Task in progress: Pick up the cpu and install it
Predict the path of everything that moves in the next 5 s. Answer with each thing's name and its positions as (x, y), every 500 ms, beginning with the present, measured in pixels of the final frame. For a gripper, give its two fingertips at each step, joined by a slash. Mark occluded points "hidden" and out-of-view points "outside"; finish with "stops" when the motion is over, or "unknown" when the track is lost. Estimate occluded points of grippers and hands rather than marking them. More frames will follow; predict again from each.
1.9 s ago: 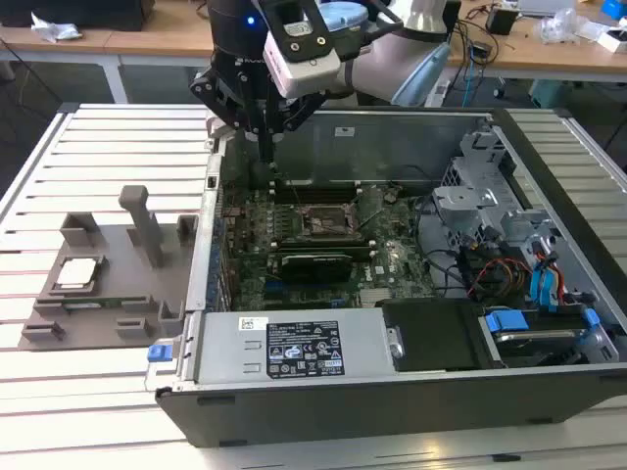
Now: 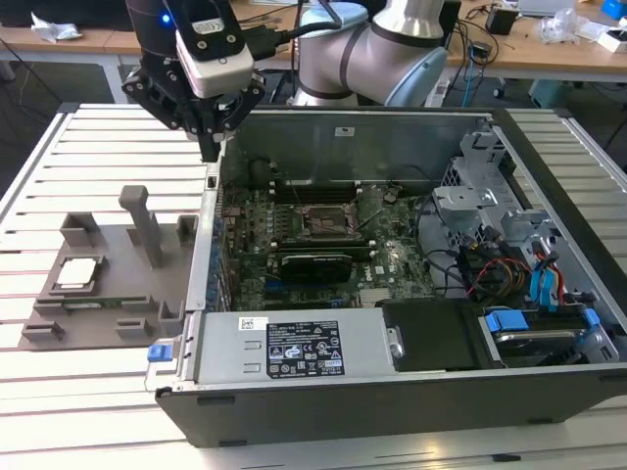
gripper: (213, 161)/(213, 161) (201, 161)/(200, 161) (193, 161)/(193, 161) (188, 161)/(187, 161) (185, 161)/(184, 161) (181, 161)/(180, 161) (177, 161)/(176, 161) (173, 161)/(173, 161) (166, 161)/(165, 161) (161, 162)/(161, 162) (155, 162)/(154, 162)

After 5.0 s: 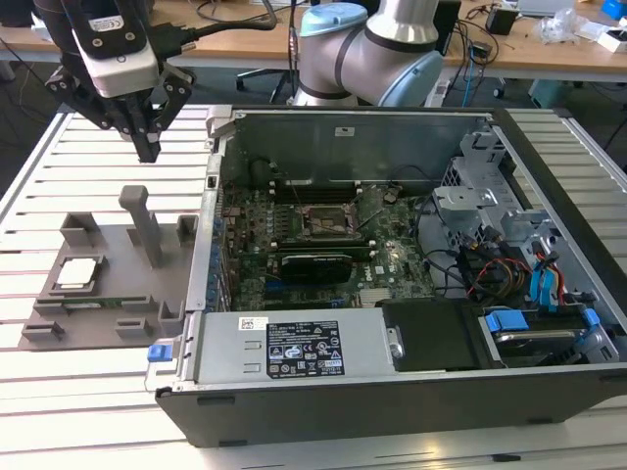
gripper: (155, 162)/(154, 162) (146, 162)/(145, 162) (139, 162)/(138, 162) (132, 162)/(131, 162) (124, 162)/(124, 162) (117, 162)/(117, 162) (111, 162)/(110, 162) (102, 162)/(102, 162) (95, 162)/(94, 162) (87, 162)/(86, 162) (82, 162)/(81, 162)

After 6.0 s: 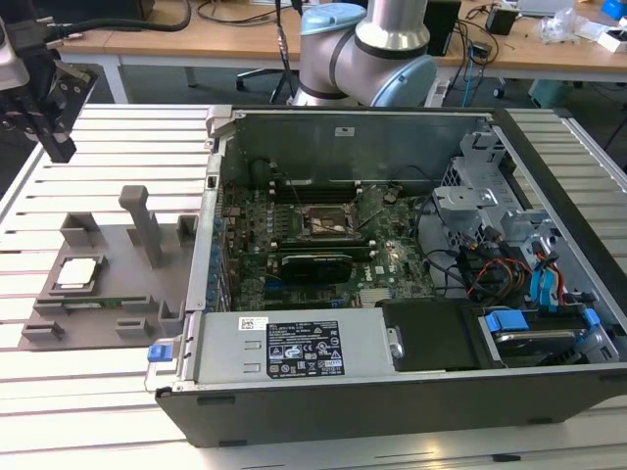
gripper: (71, 163)/(70, 163) (62, 163)/(62, 163) (55, 163)/(54, 163) (46, 163)/(45, 163) (38, 163)/(38, 163) (31, 163)/(30, 163) (21, 163)/(21, 163) (15, 163)/(14, 163) stops

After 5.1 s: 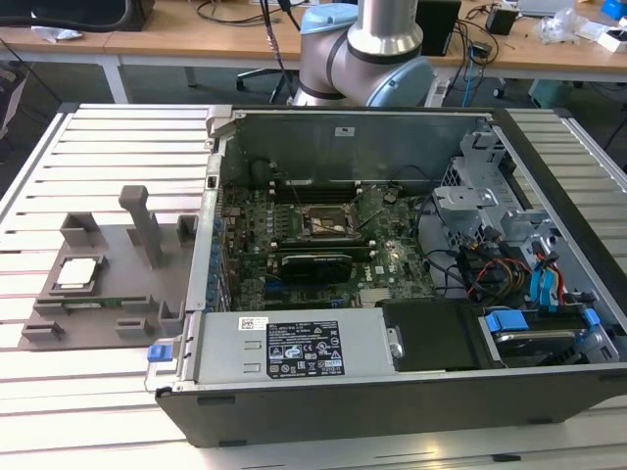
gripper: (12, 163)/(11, 163) (22, 163)/(2, 163) (36, 161)/outside (36, 164)/outside (40, 169)/outside (41, 170)/outside (42, 172)/outside (42, 173)/outside (43, 175)/outside stops

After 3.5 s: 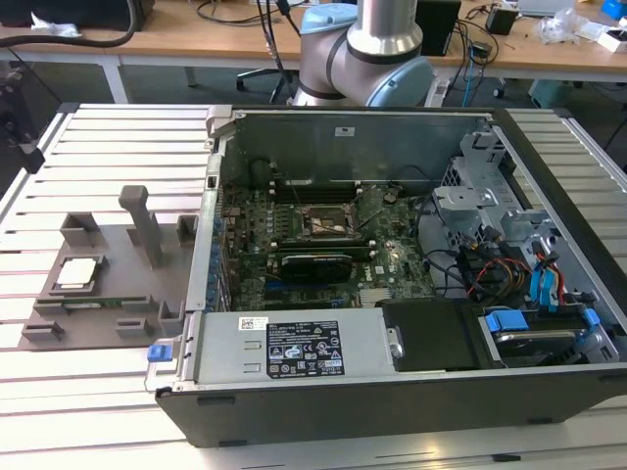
gripper: (42, 173)/outside (43, 175)/outside (45, 177)/outside (46, 179)/outside (47, 181)/outside (48, 183)/outside (50, 185)/outside (51, 187)/outside (52, 189)/(0, 189) stops

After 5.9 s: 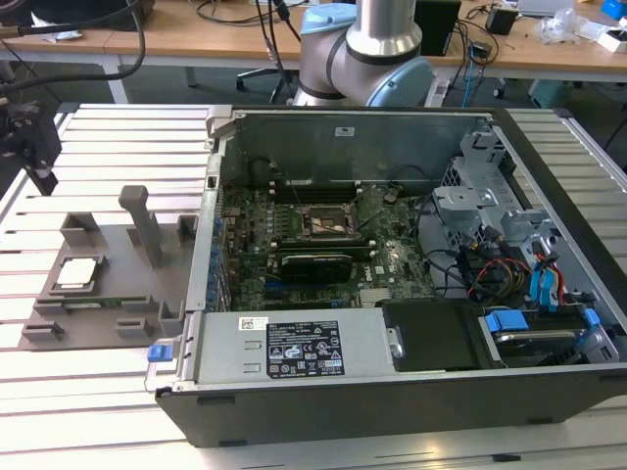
gripper: (55, 194)/(4, 195) (56, 196)/(5, 196) (57, 197)/(6, 197) (57, 198)/(7, 198) (58, 198)/(8, 199) (58, 200)/(8, 200) (59, 201)/(9, 201) (61, 203)/(11, 203) (62, 206)/(13, 206) (66, 212)/(18, 213) (71, 219)/(23, 219)

